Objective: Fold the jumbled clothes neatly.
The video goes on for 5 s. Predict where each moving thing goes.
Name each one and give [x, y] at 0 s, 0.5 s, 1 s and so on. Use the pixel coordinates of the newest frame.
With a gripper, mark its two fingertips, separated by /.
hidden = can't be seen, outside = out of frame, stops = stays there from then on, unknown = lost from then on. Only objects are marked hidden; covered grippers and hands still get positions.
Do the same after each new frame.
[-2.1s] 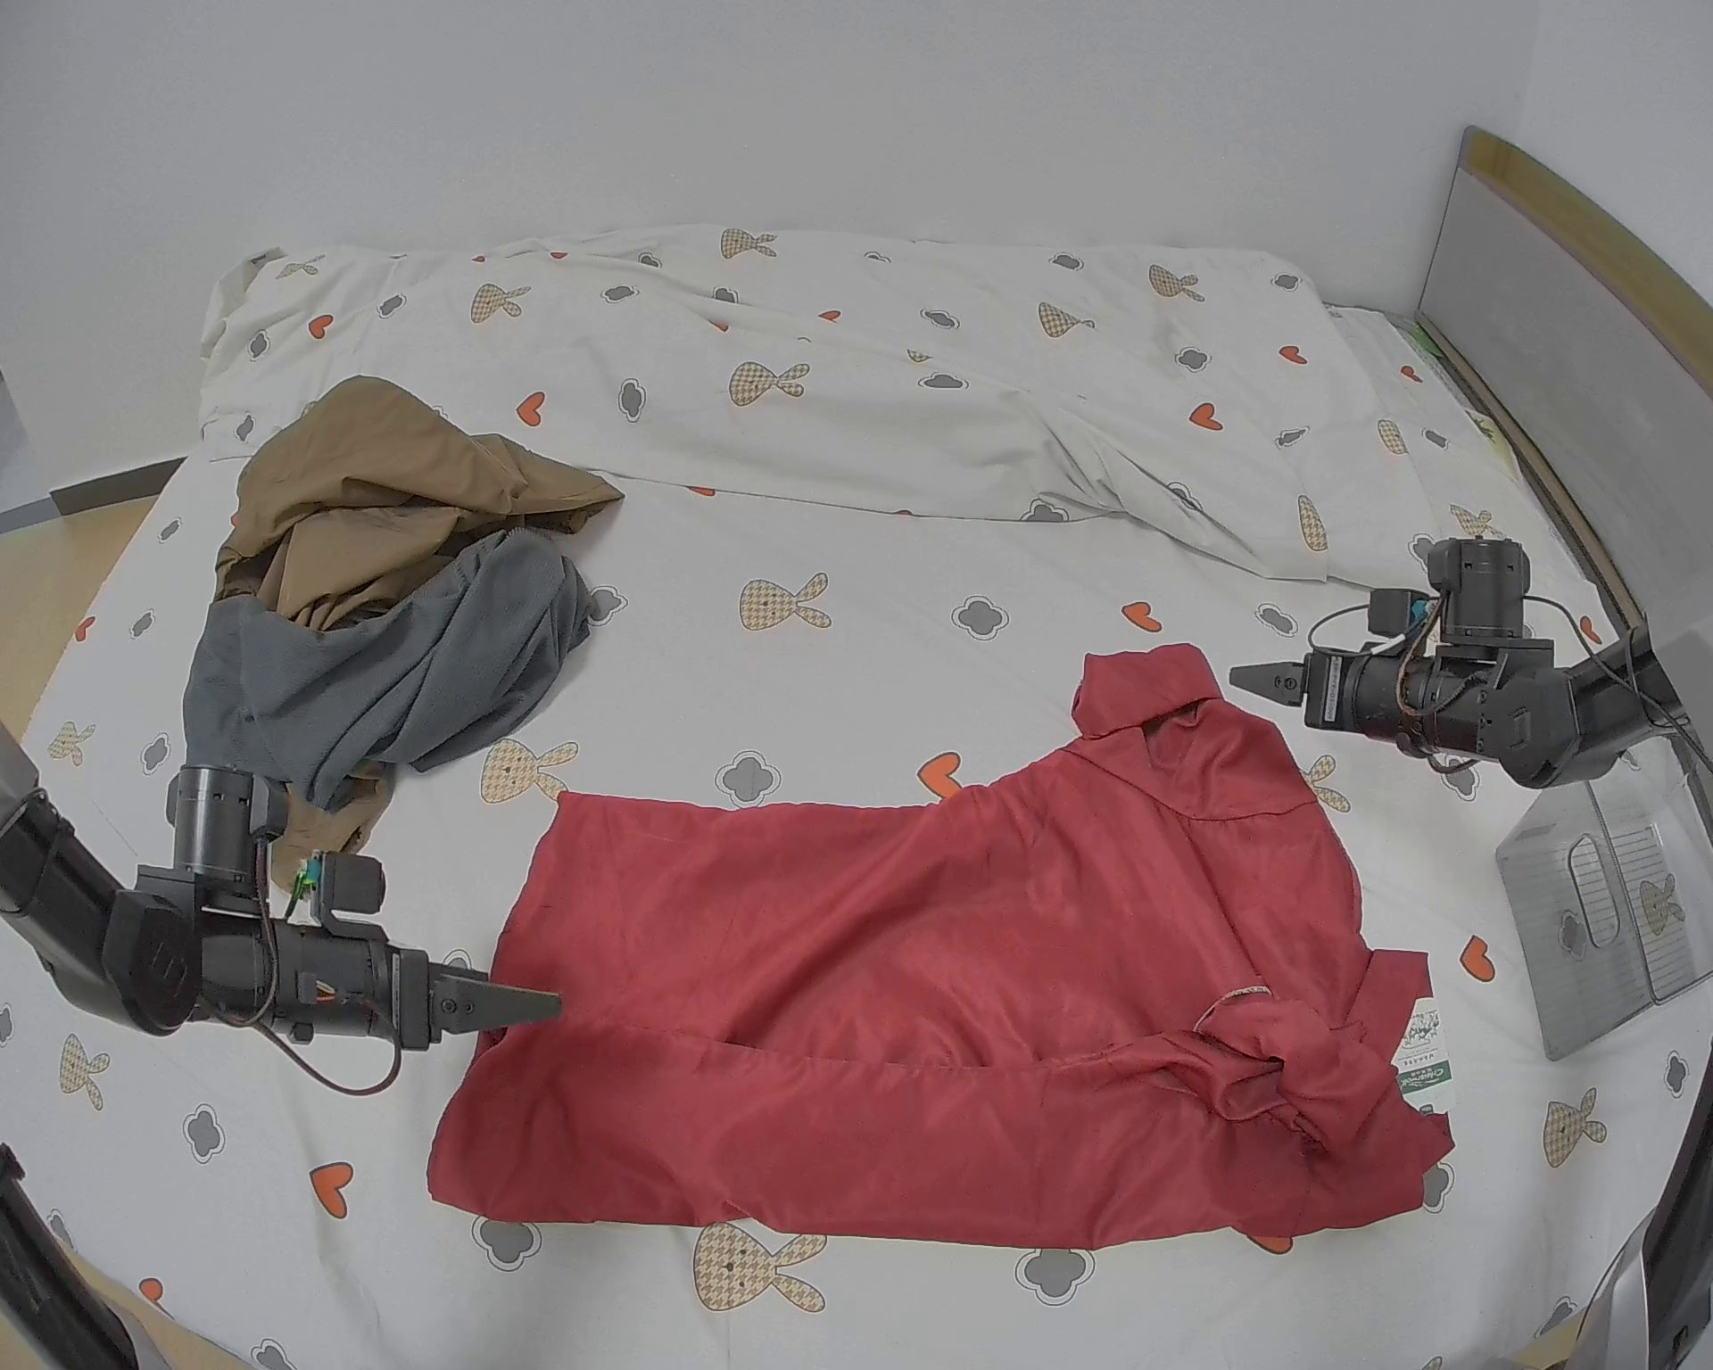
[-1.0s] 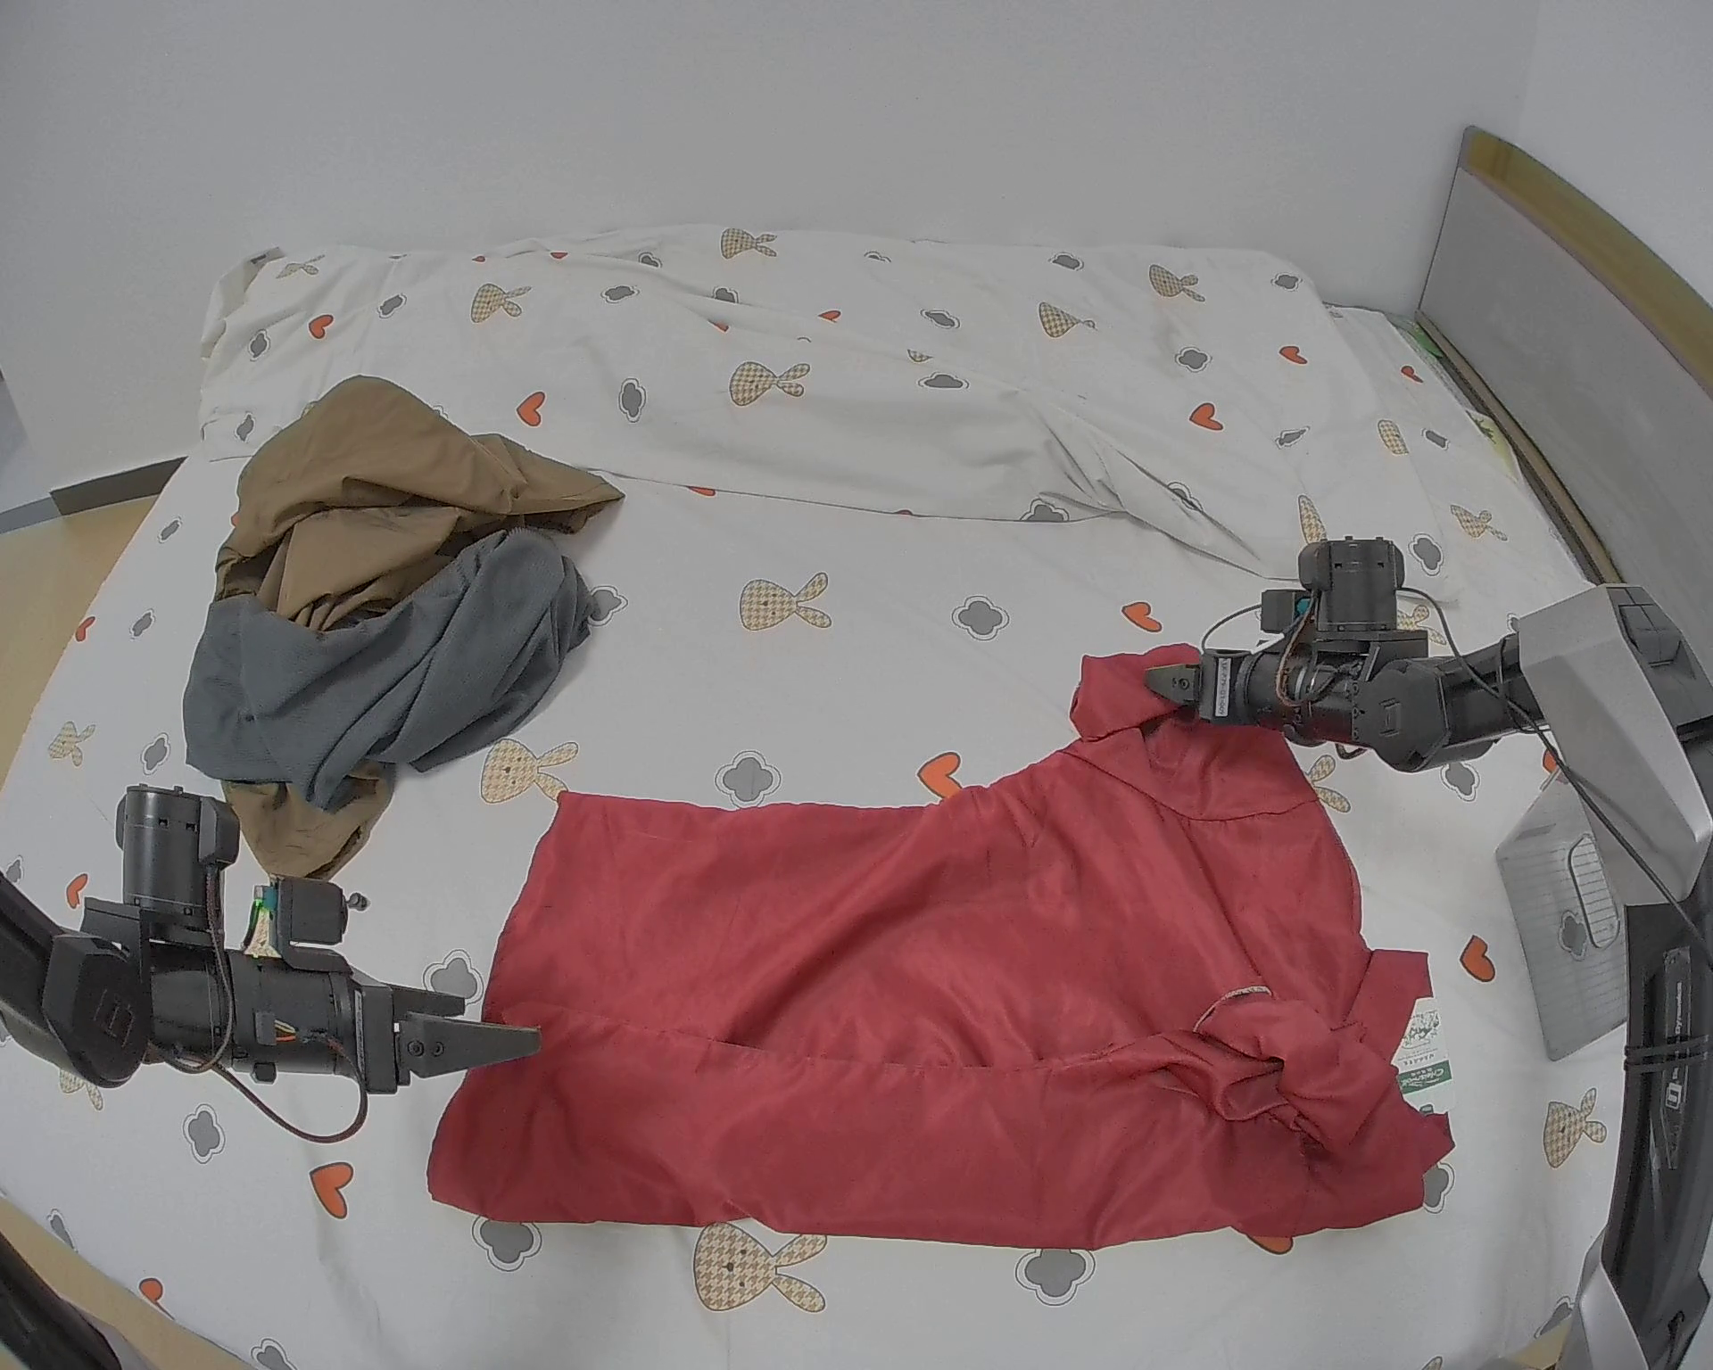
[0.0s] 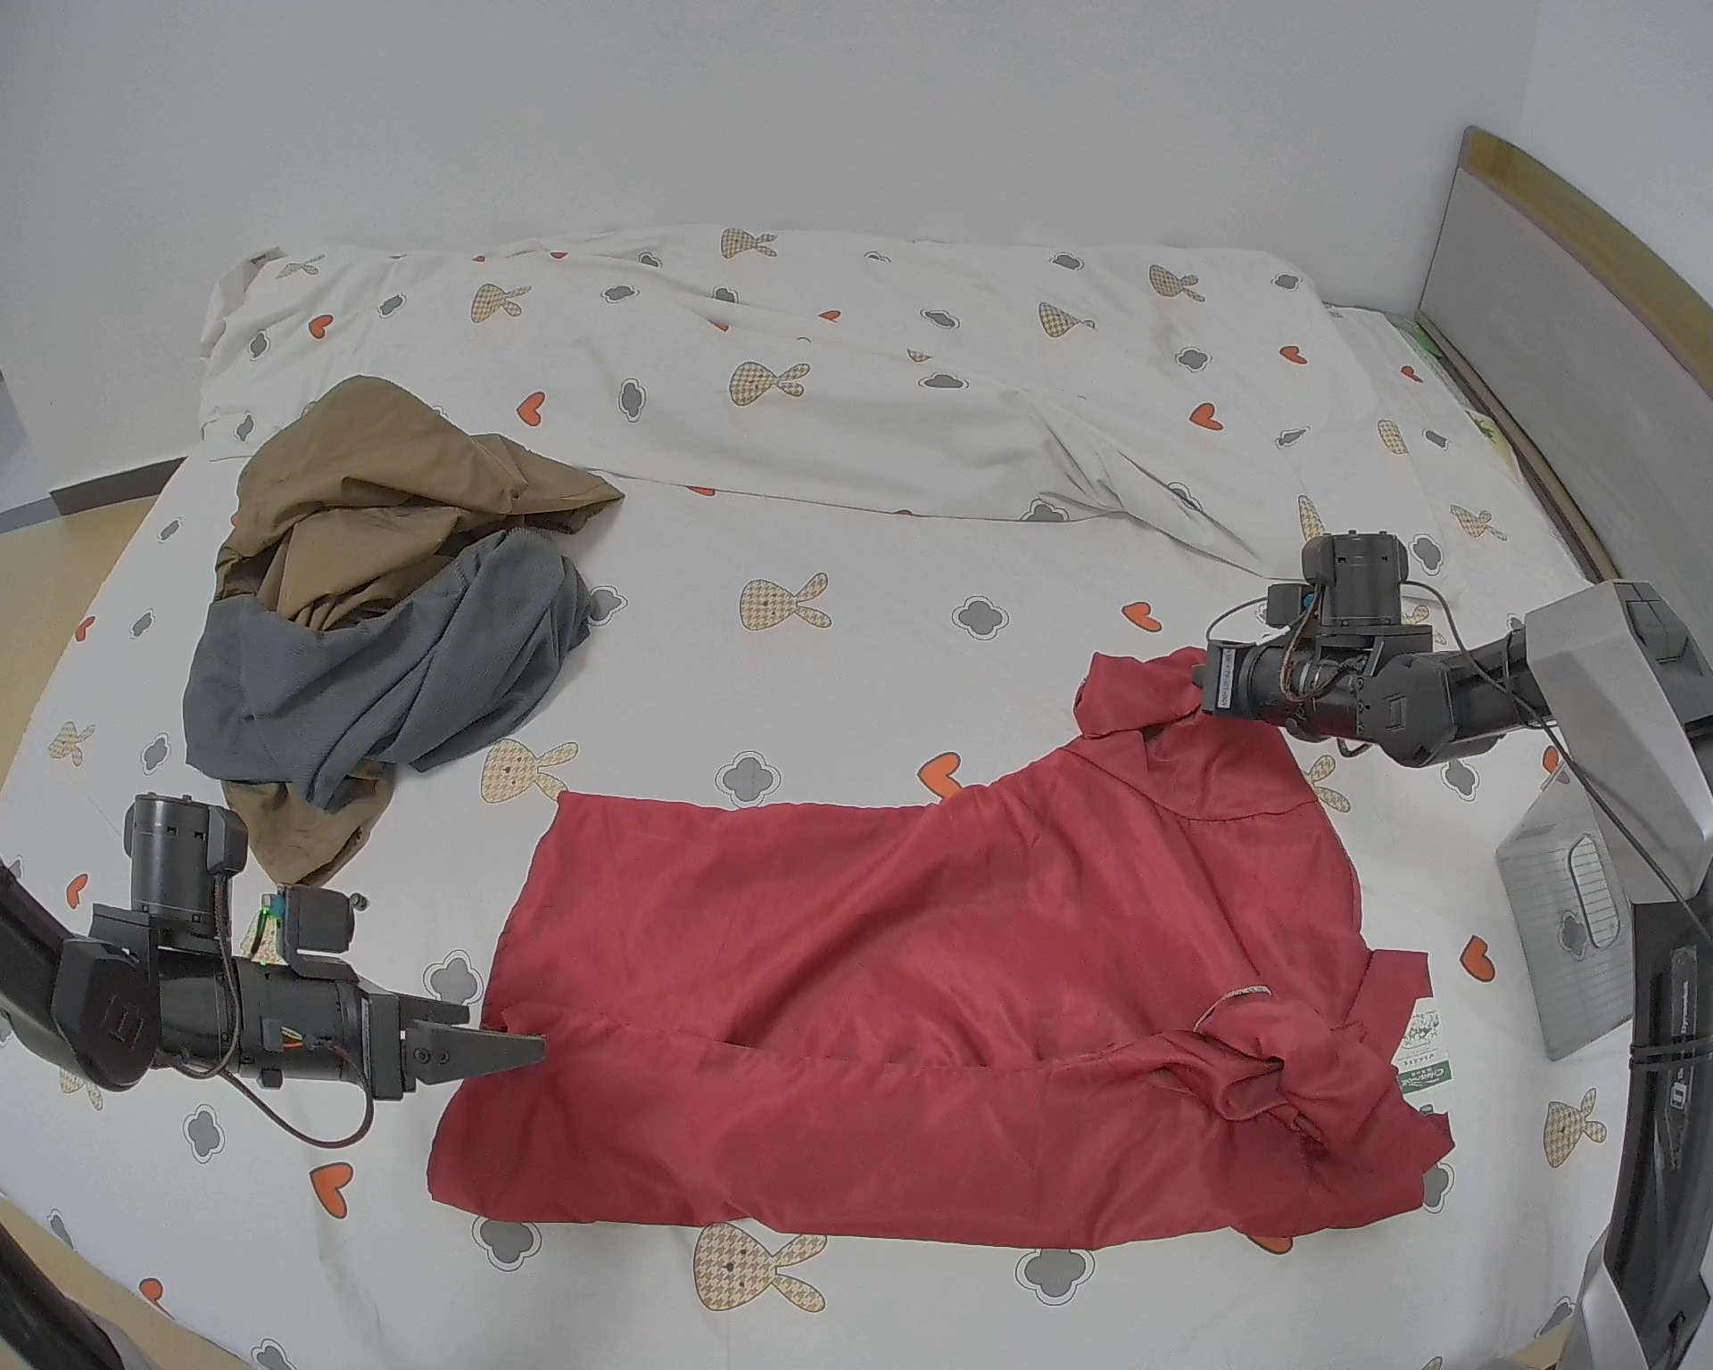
red shirt: [982, 998] [982, 998] [982, 998] [982, 998] [982, 1000] [982, 1001] [981, 1000] [980, 999] [977, 1009] [973, 1027] [965, 1049]
robot's left gripper: [472, 1004]/[542, 1037] [481, 974]/[550, 1007] [509, 861]/[577, 888] [526, 817]/[606, 886] [544, 760]/[619, 848] [589, 734]/[652, 832] [620, 747]/[677, 841] [635, 784]/[638, 789] [624, 800]/[628, 806] [587, 852]/[590, 859] [581, 923]/[584, 930]
robot's right gripper: [1200, 661]/[1207, 662] [1237, 638]/[1244, 640] [1238, 657]/[1246, 658] [1202, 662]/[1210, 663] [1201, 670]/[1209, 671] [1206, 675]/[1214, 675] [1210, 692]/[1218, 692] [1219, 679]/[1227, 679] [1237, 680]/[1245, 681] [1286, 735]/[1294, 735] [1300, 837]/[1308, 836]

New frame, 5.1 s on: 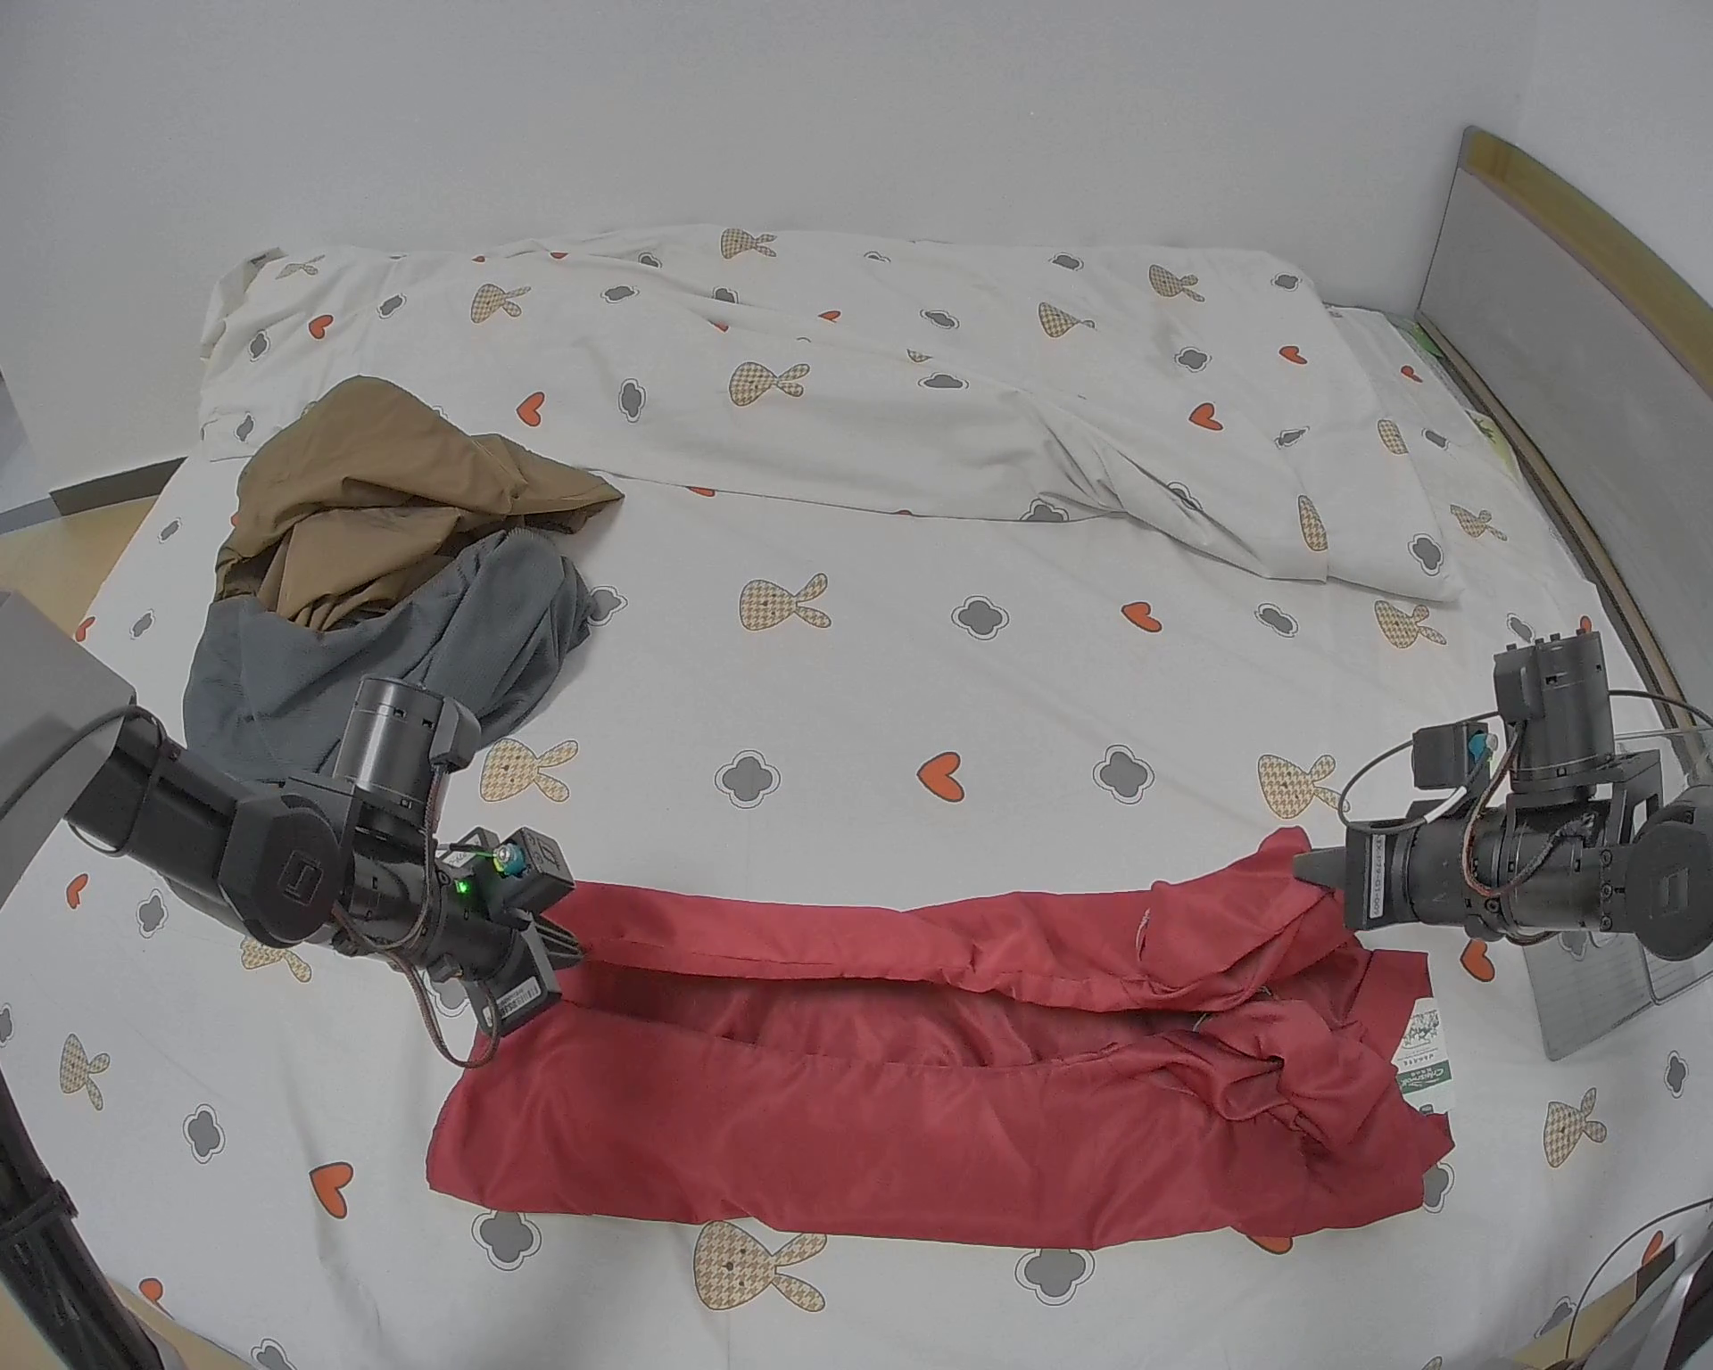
robot's left gripper: [581, 938]/[584, 945] [566, 972]/[569, 979] [575, 999]/[578, 1007] [557, 975]/[589, 1055] [527, 873]/[598, 1013] [480, 839]/[613, 891] [462, 845]/[512, 820] [437, 874]/[481, 858] [440, 882]/[484, 867] [444, 888]/[489, 873] [544, 929]/[603, 921]
robot's right gripper: [1302, 851]/[1310, 850] [1304, 898]/[1312, 897] [1304, 906]/[1312, 905] [1261, 917]/[1353, 906] [1269, 862]/[1377, 856] [1235, 823]/[1332, 844] [1251, 872]/[1332, 912] [1321, 936]/[1386, 990] [1298, 914]/[1363, 971] [1328, 953]/[1331, 956] [1367, 963]/[1371, 966]

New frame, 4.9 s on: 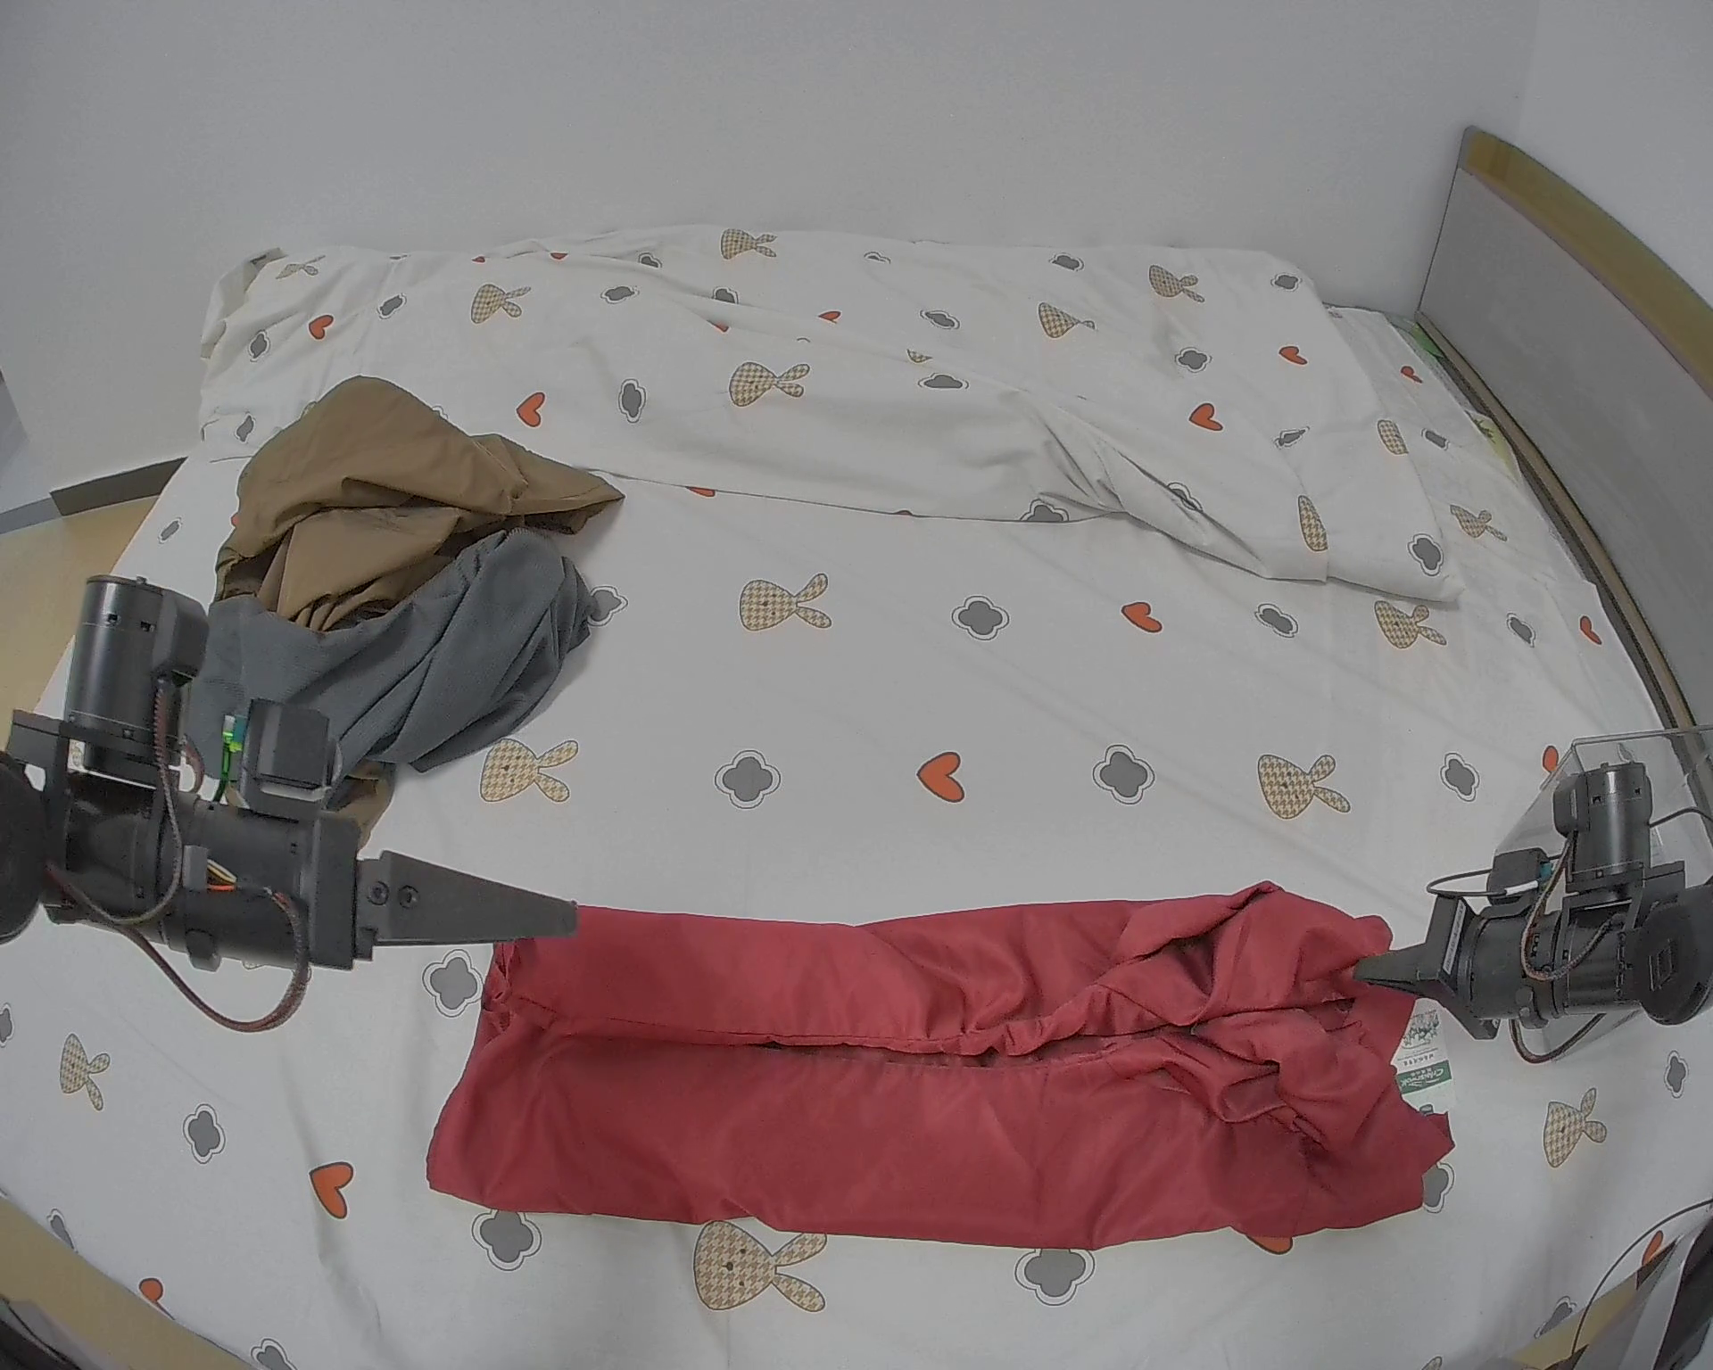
robot's left gripper: [515, 919]/[569, 908] [596, 985]/[661, 988] [576, 1018]/[650, 1016] [569, 1029]/[647, 1027] [568, 1032]/[647, 1031] [568, 1032]/[647, 1031] [567, 1029]/[645, 1027] [570, 993]/[642, 998] [574, 981]/[646, 992] [577, 987]/[649, 997] [589, 1013]/[661, 1020]
robot's right gripper: [1361, 961]/[1365, 964] [1383, 971]/[1386, 974] [1391, 984]/[1394, 987] [1419, 1008]/[1423, 1010] [1415, 1026]/[1419, 1029] [1432, 860]/[1489, 919] [1234, 712]/[1301, 778] [1085, 776]/[1167, 840] [1146, 856]/[1229, 923] [1194, 918]/[1273, 984] [1166, 974]/[1244, 1031]

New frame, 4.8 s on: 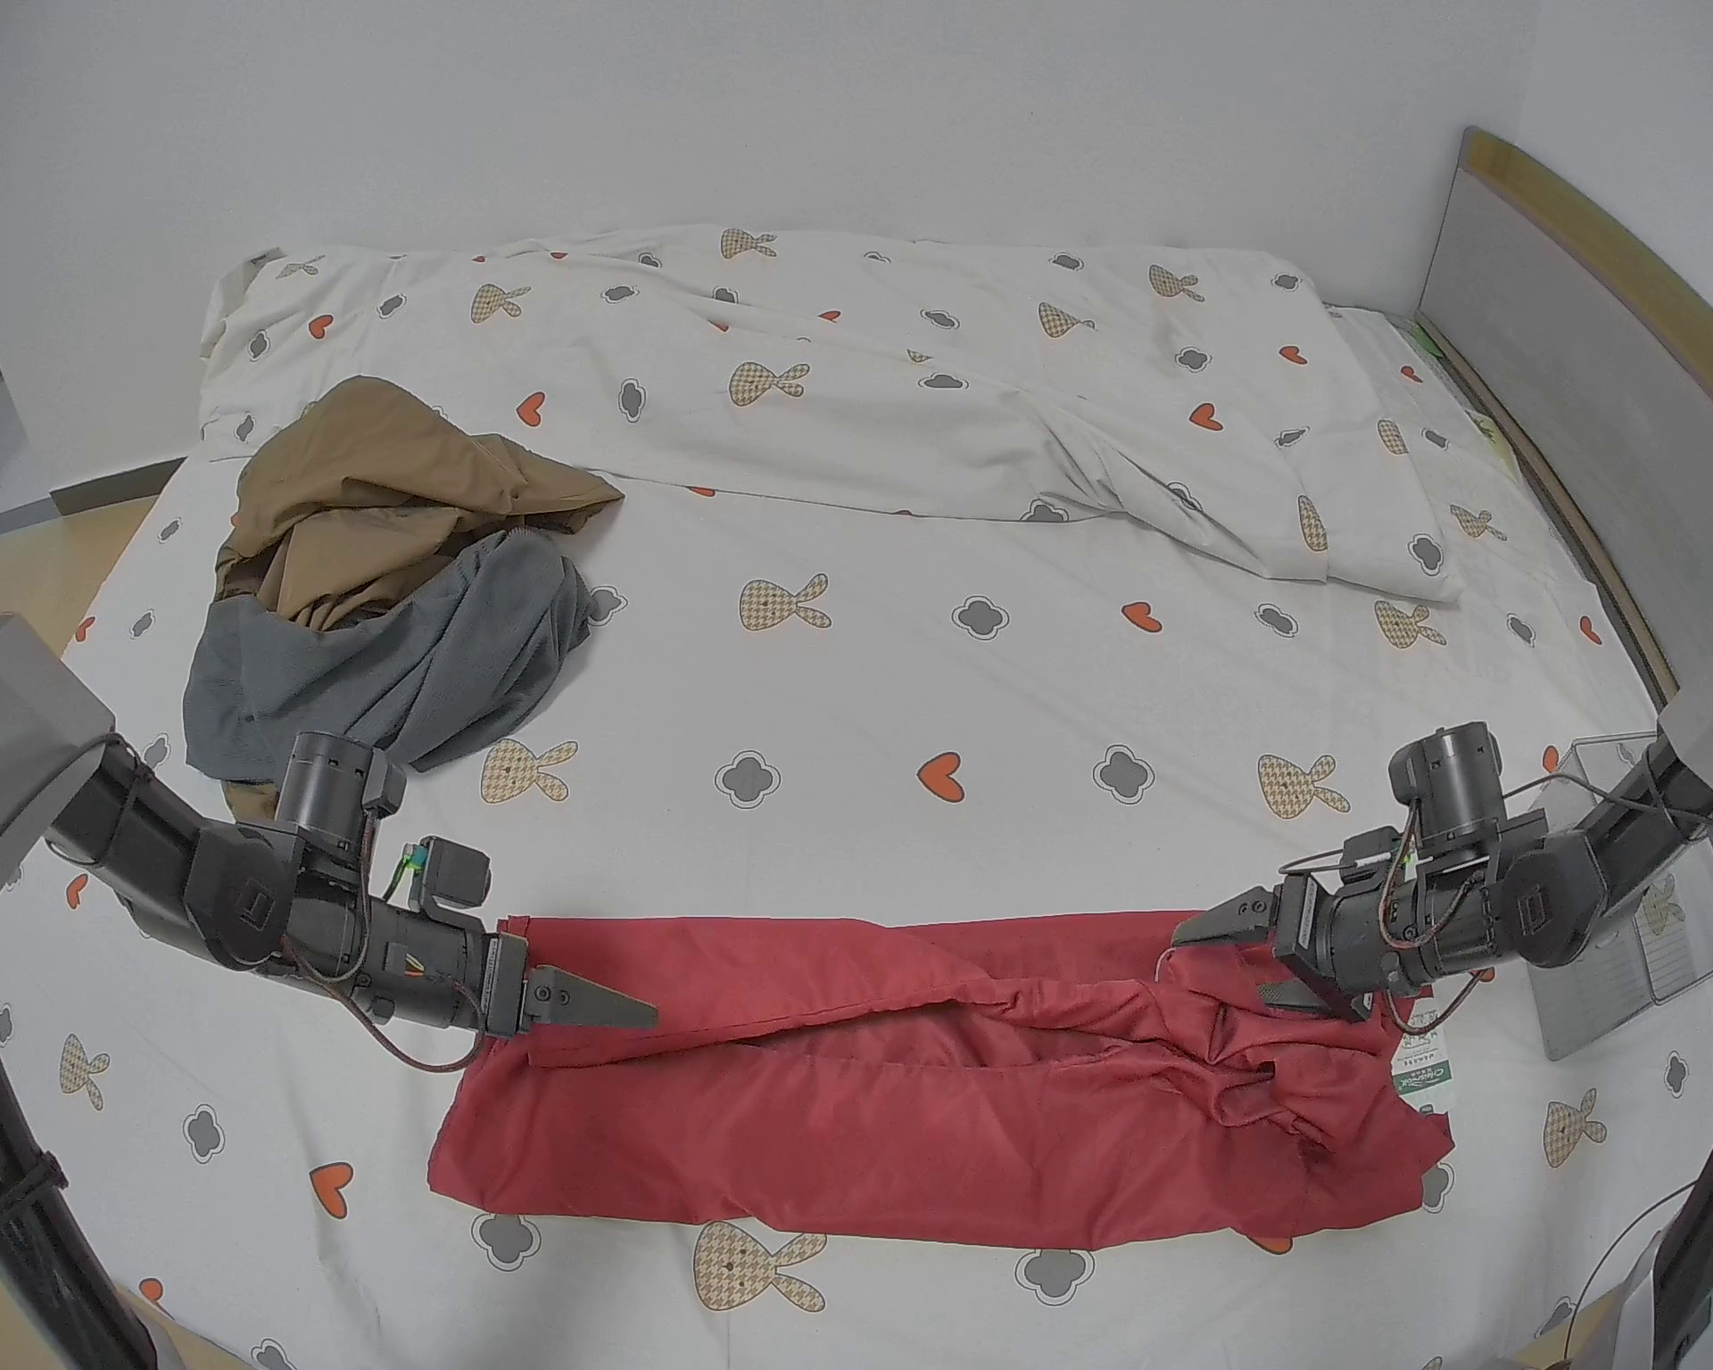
robot's left gripper: [584, 999]/[655, 1007] [591, 1019]/[663, 1025] [591, 1021]/[663, 1027] [590, 1017]/[662, 1024] [588, 1013]/[659, 1009] [546, 1004]/[622, 996] [507, 981]/[581, 972] [526, 975]/[588, 962] [547, 1006]/[596, 1001] [541, 1012]/[544, 1012] [504, 1005]/[507, 1004]
robot's right gripper: [1178, 927]/[1255, 988] [1167, 992]/[1246, 1046] [1204, 885]/[1277, 946] [1140, 896]/[1220, 951] [1081, 947]/[1167, 996] [1070, 981]/[1155, 1025] [1073, 988]/[1158, 1031] [1071, 992]/[1156, 1035] stops

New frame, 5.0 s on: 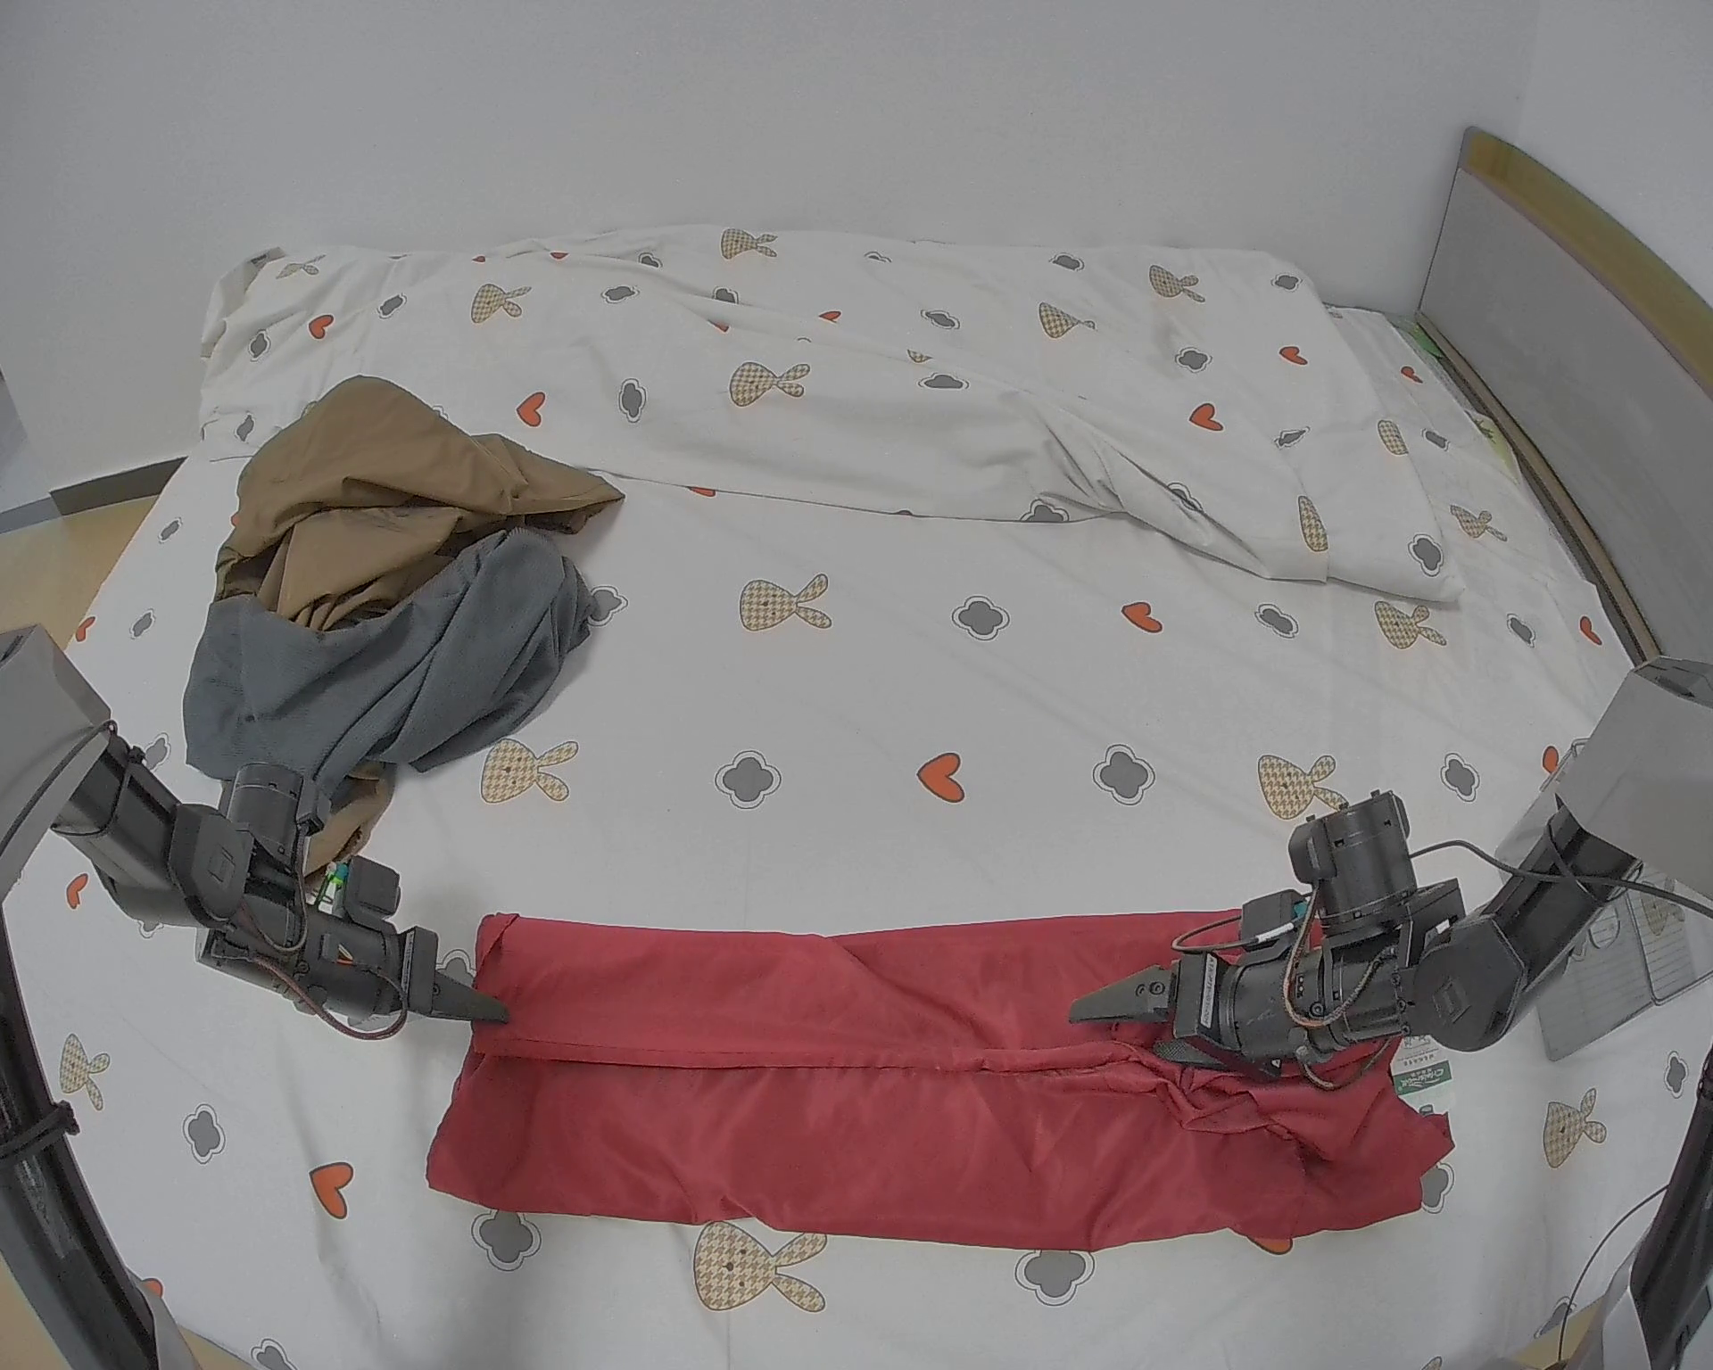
robot's left gripper: [504, 1005]/[507, 1004] [487, 1022]/[490, 1021] [452, 1023]/[520, 1010] [434, 1006]/[500, 997] [383, 960]/[454, 974] [321, 911]/[404, 920] [440, 1033]/[480, 1024] [459, 1021]/[496, 995] [470, 1030]/[522, 1011] [497, 1040]/[548, 1023] [522, 1045]/[571, 1027]
robot's right gripper: [1078, 1001]/[1163, 1044] [1086, 1009]/[1177, 1049] [1099, 981]/[1190, 1023] [1206, 871]/[1279, 931] [1406, 724]/[1413, 825] [1460, 705]/[1454, 810] [1469, 708]/[1458, 812] stops

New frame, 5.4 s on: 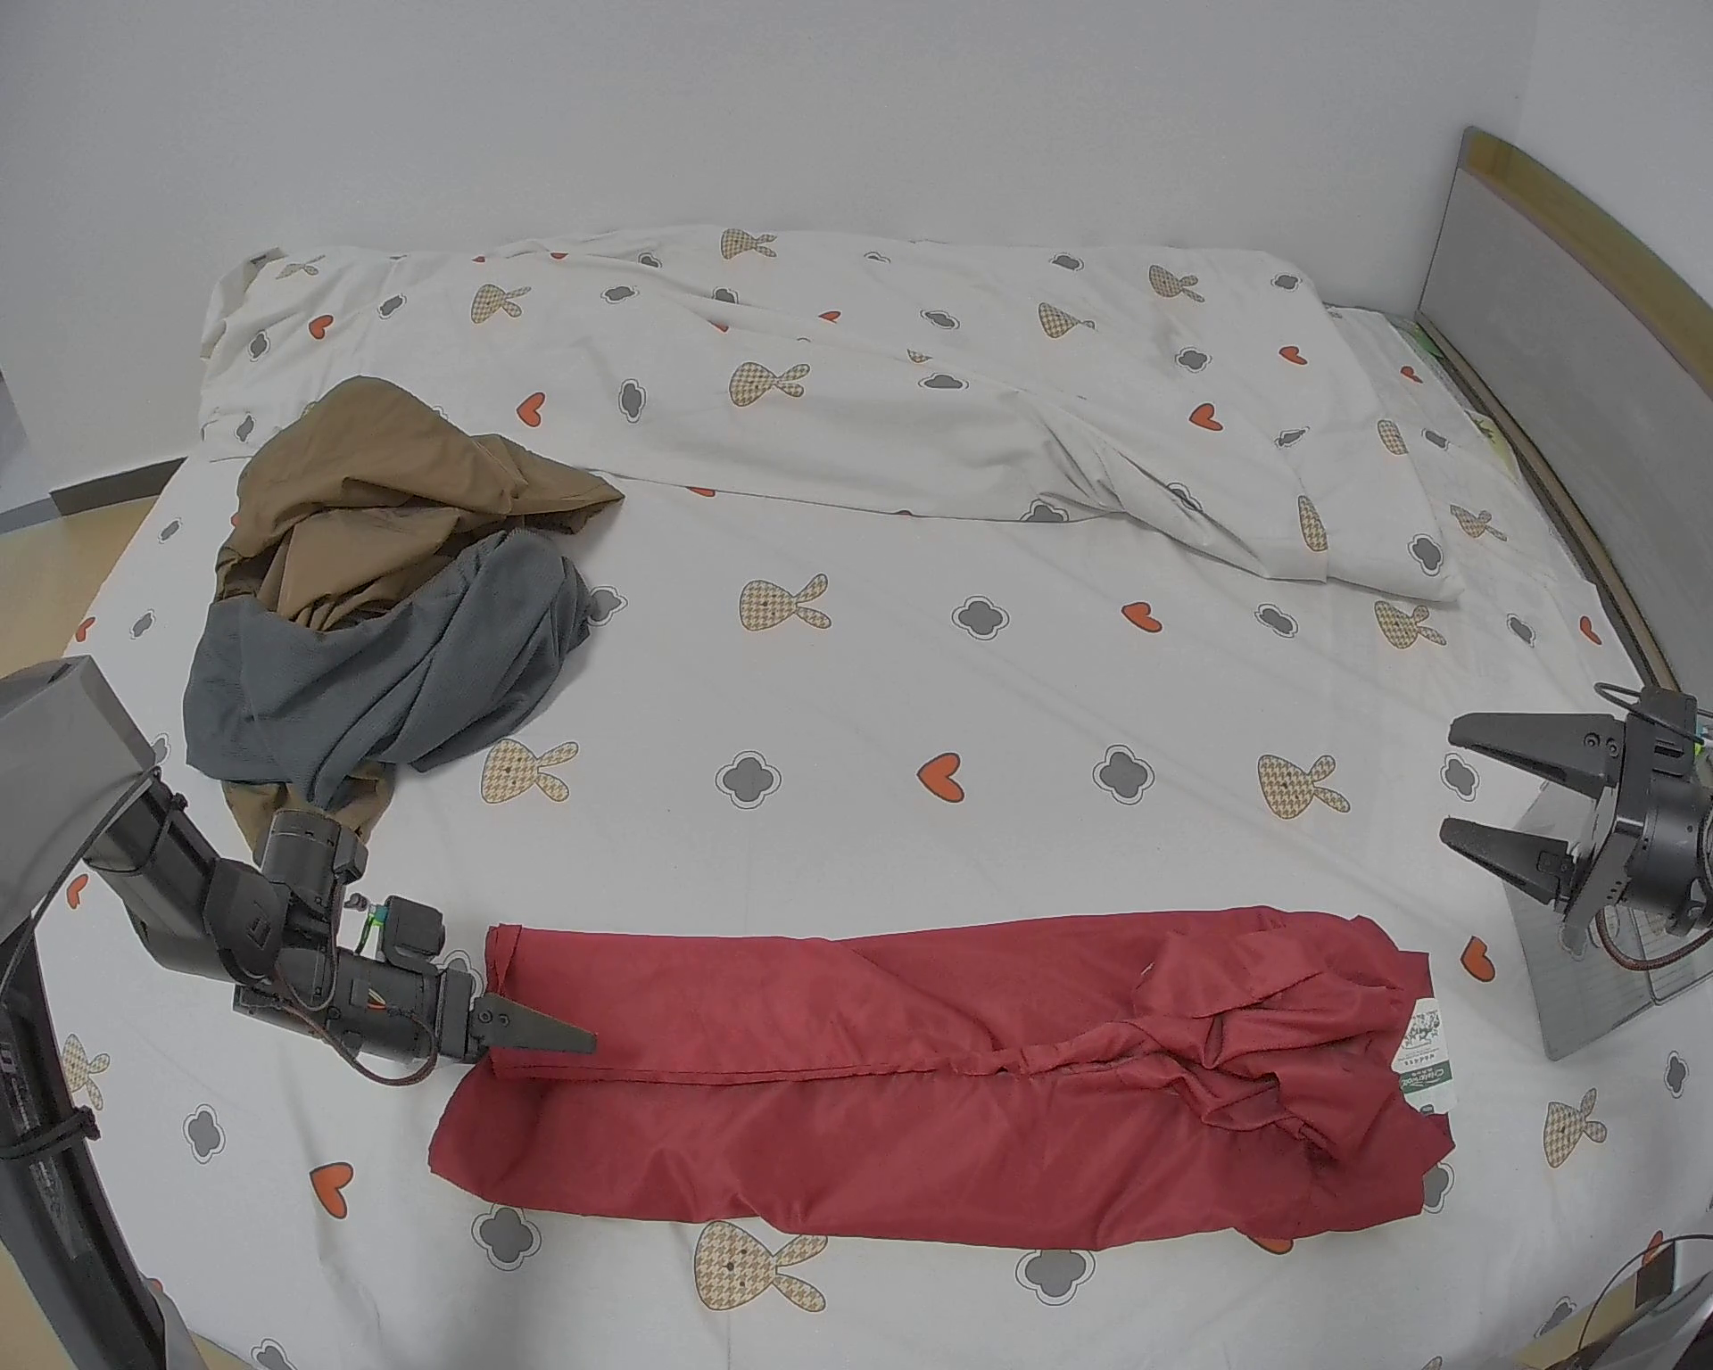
red shirt: [956, 1078] [957, 1078] [958, 1078] [886, 1065] [796, 1056] [753, 1056] [785, 1050] [838, 1055] [895, 1063] [932, 1074] [939, 1088]
robot's left gripper: [544, 1049]/[593, 1034] [578, 1054]/[613, 1047] [580, 1048]/[582, 1048] [433, 991]/[435, 989] [322, 970]/[325, 969] [323, 1000]/[328, 999] [466, 919]/[472, 919] [689, 926]/[697, 927] [875, 925]/[884, 926] [1024, 994]/[1033, 995] [1066, 1153]/[1102, 1164]

